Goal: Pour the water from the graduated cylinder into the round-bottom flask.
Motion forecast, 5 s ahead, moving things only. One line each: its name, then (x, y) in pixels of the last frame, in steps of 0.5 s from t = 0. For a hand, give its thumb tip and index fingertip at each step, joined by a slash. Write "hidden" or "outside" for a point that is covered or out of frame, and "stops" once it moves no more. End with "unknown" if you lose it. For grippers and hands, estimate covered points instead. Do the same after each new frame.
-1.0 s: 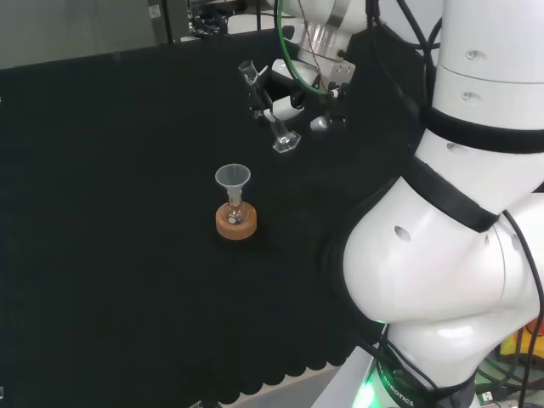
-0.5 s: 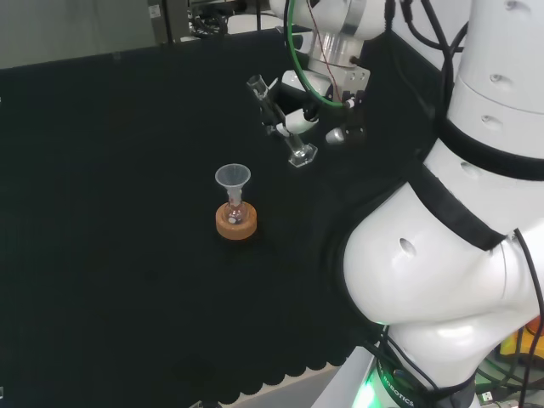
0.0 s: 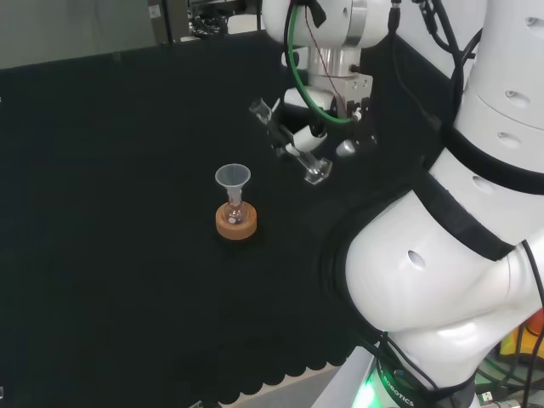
clear graduated cylinder: (289, 141) (301, 163) (301, 166) (301, 168) (301, 169) (300, 168) (300, 167) (298, 167) (296, 166) stops
robot hand: (287, 151)/(273, 135) (300, 174)/(286, 158) (301, 176)/(284, 161) (302, 178)/(282, 164) (302, 178)/(281, 166) (302, 177)/(281, 165) (302, 175)/(281, 165) (299, 175)/(278, 165) (297, 174)/(276, 166) stops

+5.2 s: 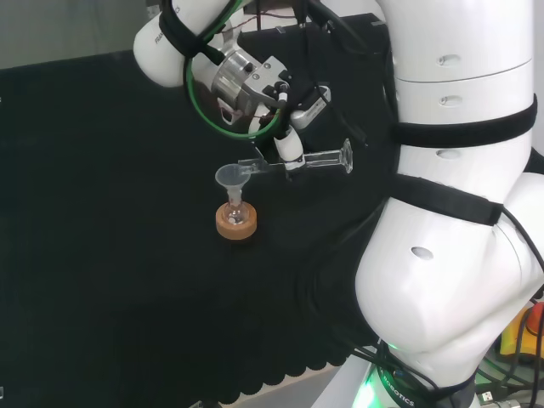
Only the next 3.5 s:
clear graduated cylinder: (294, 161) (288, 161) (286, 161) (286, 160) (288, 154) (290, 146) (290, 138) (287, 133)
robot hand: (294, 170)/(273, 163) (288, 170)/(267, 164) (286, 169)/(264, 164) (286, 168)/(265, 163) (288, 163)/(268, 155) (291, 154)/(271, 144) (293, 146)/(272, 134) (291, 141)/(270, 128)

